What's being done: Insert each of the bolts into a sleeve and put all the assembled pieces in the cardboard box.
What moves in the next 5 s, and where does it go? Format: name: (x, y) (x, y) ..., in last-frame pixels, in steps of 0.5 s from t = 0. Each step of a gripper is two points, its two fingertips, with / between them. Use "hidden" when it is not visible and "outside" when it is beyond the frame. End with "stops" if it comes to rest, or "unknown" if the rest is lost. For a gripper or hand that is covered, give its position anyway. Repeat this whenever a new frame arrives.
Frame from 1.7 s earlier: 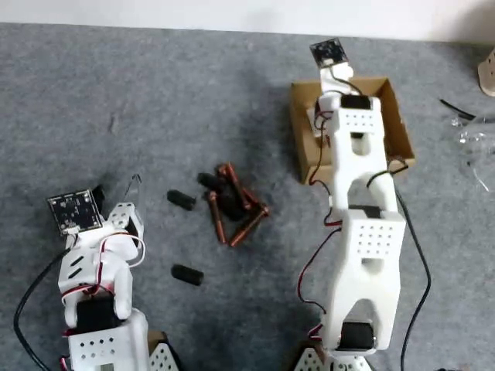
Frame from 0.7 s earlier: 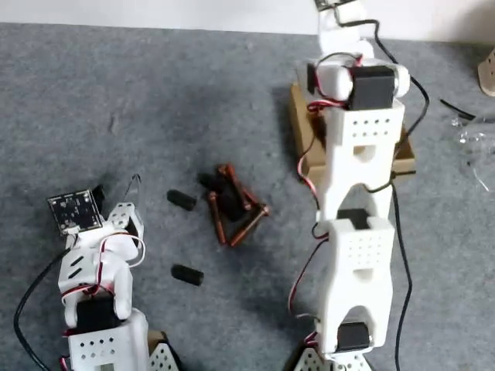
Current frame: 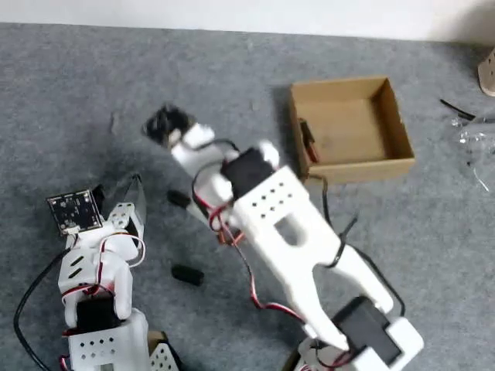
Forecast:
copper bolt: hidden hidden (238, 187) hidden hidden hidden hidden hidden (268, 191) stops
black sleeve: hidden hidden hidden hidden hidden hidden hidden hidden (280, 221) (289, 215) (298, 208)
left gripper: (101, 185)/(138, 175) (101, 185)/(138, 175) (101, 185)/(138, 175) (101, 185)/(138, 175) (101, 185)/(138, 175) (101, 185)/(138, 175) (101, 185)/(138, 175) (124, 185)/(161, 179) (153, 184)/(189, 184) (164, 196)/(201, 199) (173, 207)/(210, 210)
right gripper: (203, 193)/(223, 178) (211, 211)/(229, 196) (218, 223)/(235, 208) (221, 212)/(239, 198) (222, 213)/(240, 199) (233, 205)/(247, 195) (245, 208)/(257, 198) (258, 215)/(271, 207) (273, 223)/(285, 216) (282, 216)/(296, 210) (289, 208)/(306, 202)

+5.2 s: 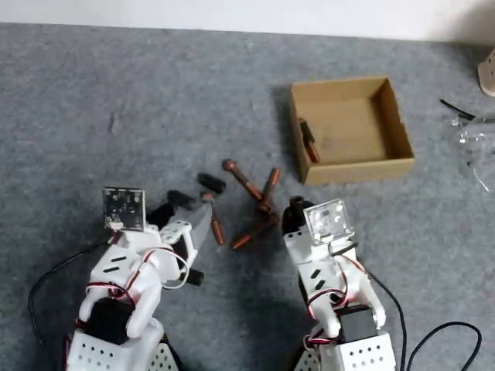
copper bolt: (213, 218) (213, 218) (213, 218) (213, 218) (213, 218) (213, 218) (213, 218) (208, 219) (204, 220) (198, 227) (190, 222)
left gripper: (172, 202)/(209, 202) (186, 206)/(224, 206) (189, 204)/(227, 204) (192, 208)/(226, 210) (195, 209)/(225, 211) (196, 207)/(224, 208) (196, 206)/(220, 206) (197, 207)/(213, 207) (198, 208)/(210, 208) (193, 213)/(204, 213) (184, 209)/(195, 210)

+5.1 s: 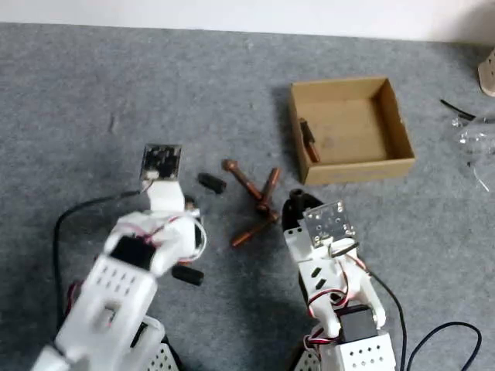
copper bolt: (188, 220) (183, 211) (178, 196) (172, 181) (175, 173) (183, 168) (193, 167) (208, 177) (223, 188) (234, 199) (244, 209)
black sleeve: (299, 202) (287, 205) (286, 205) (284, 205) (273, 208) (254, 213) (240, 216) (241, 217) (241, 217) (243, 215) (245, 213)
left gripper: (182, 207)/(193, 209) (180, 201)/(193, 200) (171, 186)/(184, 184) (162, 171)/(175, 169) (163, 163)/(176, 159) (171, 158)/(184, 155) (180, 157)/(194, 153) (196, 167)/(210, 164) (213, 177)/(226, 175) (224, 189)/(238, 188) (234, 201)/(248, 202)
right gripper: (289, 201)/(306, 195) (278, 204)/(294, 197) (276, 205)/(292, 197) (275, 205)/(291, 198) (264, 209)/(278, 200) (245, 213)/(259, 204) (231, 217)/(244, 206) (231, 218)/(244, 206) (232, 218)/(244, 206) (235, 217)/(248, 206) (240, 216)/(253, 206)

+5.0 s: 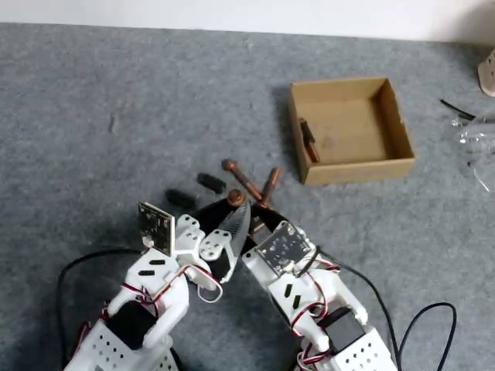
copper bolt: (244, 209) (251, 208) (258, 207) (265, 206) (278, 202) (299, 193) (309, 170) (330, 129) (350, 114) hidden hidden
black sleeve: (245, 213) (252, 211) (258, 208) (265, 206) (277, 200) (299, 191) (309, 170) (316, 140) hidden hidden hidden
left gripper: (234, 201)/(248, 202) (207, 193)/(218, 193) (180, 186)/(188, 185) (153, 178)/(159, 176) (161, 180)/(166, 180) (160, 179)/(164, 180) (159, 179)/(163, 179) (159, 179)/(163, 179) (156, 178)/(160, 179) (152, 176)/(156, 177) (149, 175)/(152, 175)
right gripper: (240, 216)/(253, 206) (245, 212)/(259, 201) (250, 207)/(265, 197) (254, 203)/(271, 193) (267, 197)/(284, 189) (289, 186)/(307, 180) (299, 165)/(318, 160) (321, 128)/(338, 125) (338, 115)/(355, 113) (326, 115)/(345, 112) (314, 116)/(336, 110)

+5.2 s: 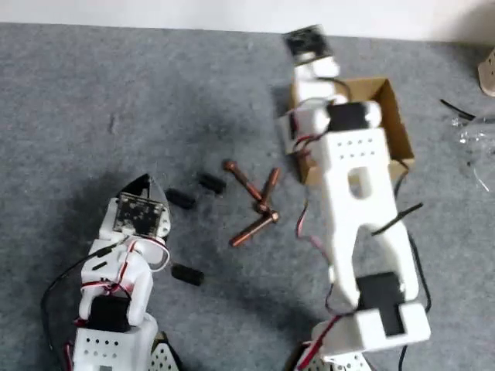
black sleeve: (211, 182) (211, 182) hidden hidden hidden hidden hidden hidden hidden (308, 210) (309, 207)
left gripper: (147, 174)/(151, 175) (140, 173)/(146, 173) (128, 173)/(133, 172) (120, 172)/(125, 172) (120, 172)/(125, 172) (120, 172)/(125, 172) (120, 172)/(125, 172) (120, 172)/(125, 172) (127, 172)/(132, 172) (135, 168)/(140, 169) (155, 156)/(163, 156)
right gripper: (309, 116)/(332, 110) (238, 171)/(258, 157) (214, 187)/(232, 172) (205, 190)/(222, 176) (206, 189)/(221, 176) (215, 186)/(227, 177) (224, 186)/(236, 177) (263, 195)/(278, 187) (292, 206)/(307, 199) (299, 213)/(315, 206) (300, 211)/(317, 204)

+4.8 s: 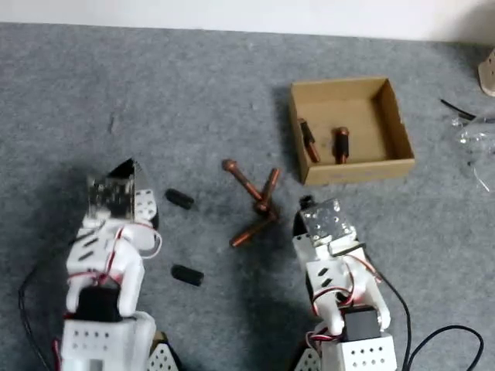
copper bolt: (242, 179) (242, 179) (242, 179) (242, 179) (242, 179) (242, 179) (237, 184) (228, 185) (218, 185) (210, 181) (204, 175)
left gripper: (131, 158)/(136, 159) (189, 153)/(203, 152) (210, 176)/(232, 169) (223, 178)/(246, 170) (223, 179)/(246, 168) (224, 178)/(242, 168) (226, 177)/(239, 172) (219, 177)/(231, 173) (210, 177)/(222, 175) (205, 173)/(218, 171) (200, 165)/(213, 163)

